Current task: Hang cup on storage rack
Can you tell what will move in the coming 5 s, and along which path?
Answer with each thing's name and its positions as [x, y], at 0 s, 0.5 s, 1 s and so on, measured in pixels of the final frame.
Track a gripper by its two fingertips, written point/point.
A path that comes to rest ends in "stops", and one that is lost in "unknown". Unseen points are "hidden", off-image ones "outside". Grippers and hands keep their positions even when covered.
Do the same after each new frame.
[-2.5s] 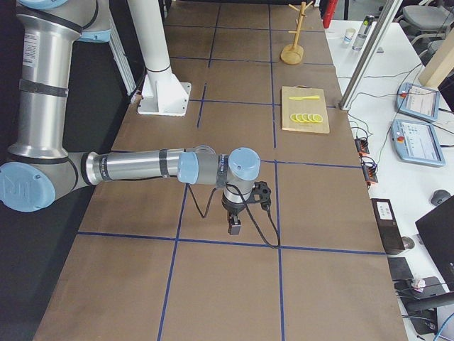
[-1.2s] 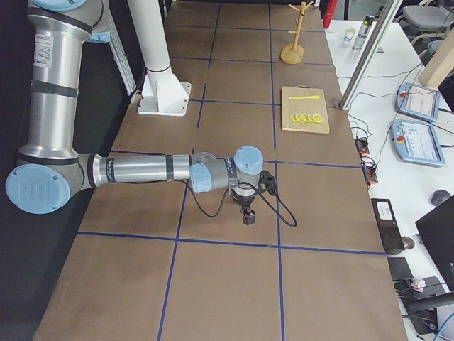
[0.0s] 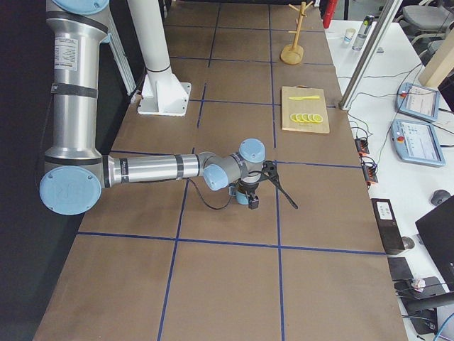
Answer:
blue cup with yellow interior: [243, 193] [243, 192] [243, 192] [245, 186] [253, 163] [251, 141] [249, 120] [247, 100] [244, 97] stops
robot's right gripper: [243, 189]/[251, 207] [243, 192]/[250, 208] [247, 199]/[248, 201] [249, 192]/[249, 193] [254, 167]/[254, 168] [254, 140]/[253, 141] [250, 118]/[250, 119] [243, 103]/[242, 104] [240, 97]/[240, 98] [240, 98]/[237, 101] [244, 87]/[236, 96]

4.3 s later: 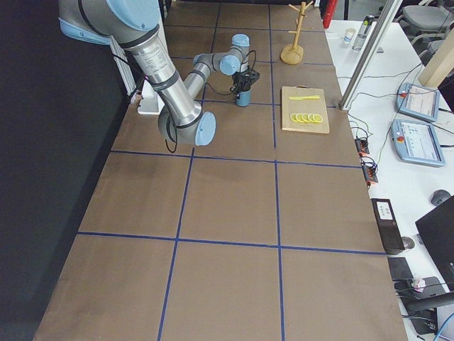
robot's left gripper: outside/[252, 2] outside/[252, 2] outside/[252, 2] outside/[252, 4] outside/[253, 5] outside/[257, 4] outside/[259, 4] [267, 4]/[261, 9] [266, 28]/[257, 31] [258, 51]/[247, 53] [247, 72]/[235, 75]
robot's right gripper: [239, 99]/[238, 99] [242, 93]/[235, 100] [248, 83]/[240, 93] [264, 97]/[260, 110] [267, 141]/[269, 158] [246, 185]/[250, 207] [216, 216]/[217, 240] [215, 217]/[214, 242] [217, 214]/[216, 238] stops

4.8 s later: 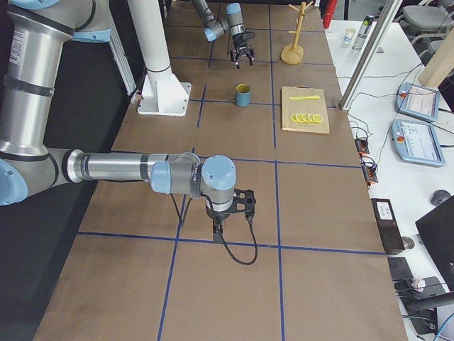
blue cup with yellow interior: [243, 95] [243, 95] [243, 95] [243, 95] [243, 95] [244, 94] [247, 90] [257, 81] [272, 68] [287, 48] [301, 29]
robot's left gripper: [250, 66]/[238, 69] [241, 82]/[228, 86] [240, 87]/[227, 92] [242, 89]/[230, 94] [242, 91]/[232, 95] [239, 93]/[236, 94] [240, 88]/[238, 89] [250, 81]/[249, 81] [264, 70]/[265, 68] [281, 48]/[284, 46] [295, 29]/[298, 25]

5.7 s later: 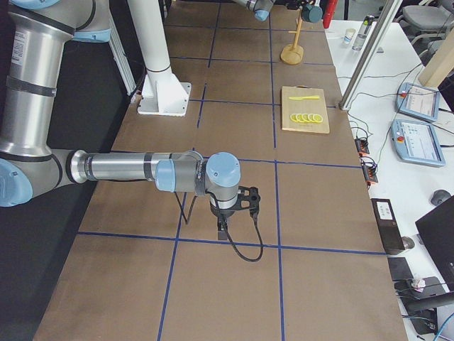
blue cup with yellow interior: [311, 14] [309, 14] [306, 15] [305, 15] [304, 17] [304, 19] stops
robot's left gripper: [307, 11]/[310, 8] [304, 11]/[306, 8] [301, 12]/[303, 9] [300, 13]/[303, 10] [298, 14]/[301, 12] [298, 16]/[300, 13] [295, 19]/[302, 11] [292, 20]/[303, 7] [287, 15]/[299, 2] [280, 16]/[291, 4] [281, 16]/[287, 8]

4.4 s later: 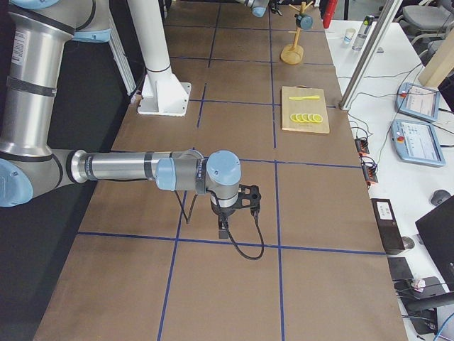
robot's left gripper: [281, 16]/[292, 3] [281, 16]/[288, 7] [281, 17]/[283, 14] [283, 14]/[282, 15] [286, 8]/[283, 12] outside/[283, 5] outside outside outside stops

